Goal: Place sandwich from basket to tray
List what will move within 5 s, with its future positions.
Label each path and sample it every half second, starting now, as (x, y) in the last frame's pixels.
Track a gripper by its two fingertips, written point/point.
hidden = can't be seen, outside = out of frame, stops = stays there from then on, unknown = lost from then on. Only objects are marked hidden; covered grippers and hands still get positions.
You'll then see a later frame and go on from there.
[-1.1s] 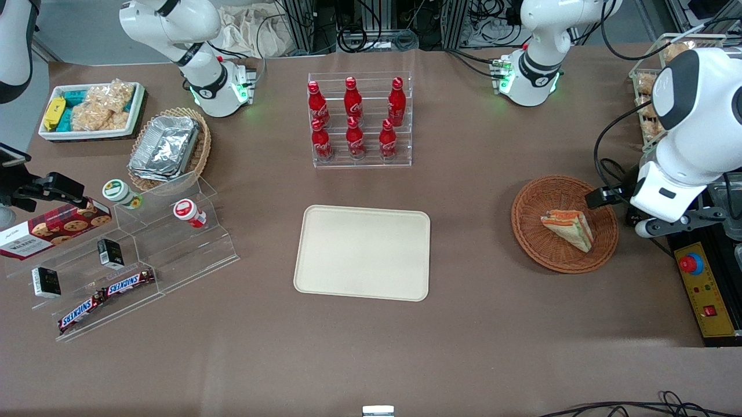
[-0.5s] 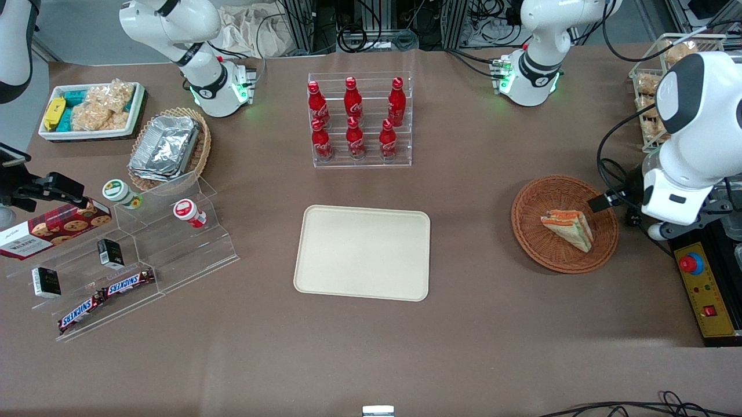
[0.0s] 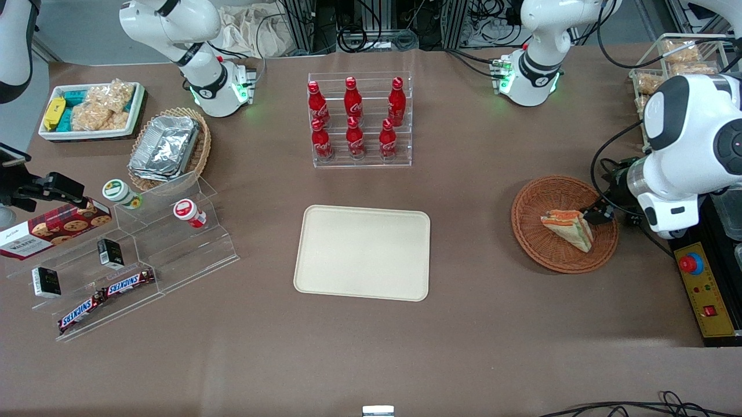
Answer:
wrapped triangular sandwich: (569, 228) (569, 228) (569, 228) (569, 228) (569, 228) (569, 229) (555, 226) (524, 219) (487, 216) (418, 239) (406, 258)
gripper: (591, 218)/(610, 186) (598, 231)/(608, 200) (585, 236)/(593, 208) (580, 242)/(588, 213) (571, 241)/(579, 214) (569, 235)/(572, 223) (581, 230)/(583, 222) (592, 221)/(596, 214) (480, 209)/(487, 206) (404, 235)/(411, 234) (404, 253)/(410, 252)

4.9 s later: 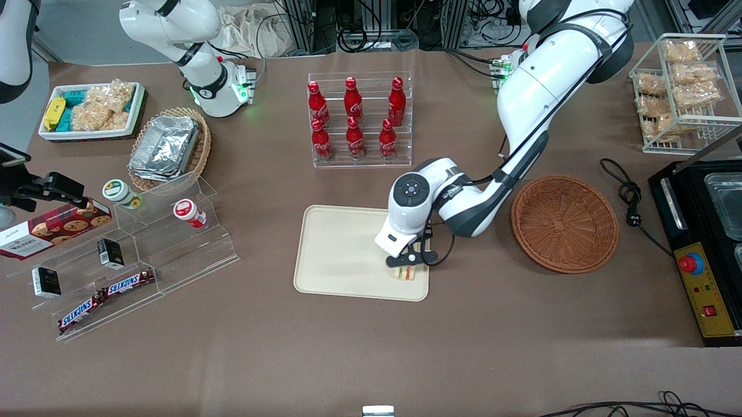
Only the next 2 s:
gripper: (402, 250)/(409, 249) (400, 262)/(414, 260) (396, 265)/(430, 259) (458, 265)/(495, 252) (532, 234)/(570, 218)

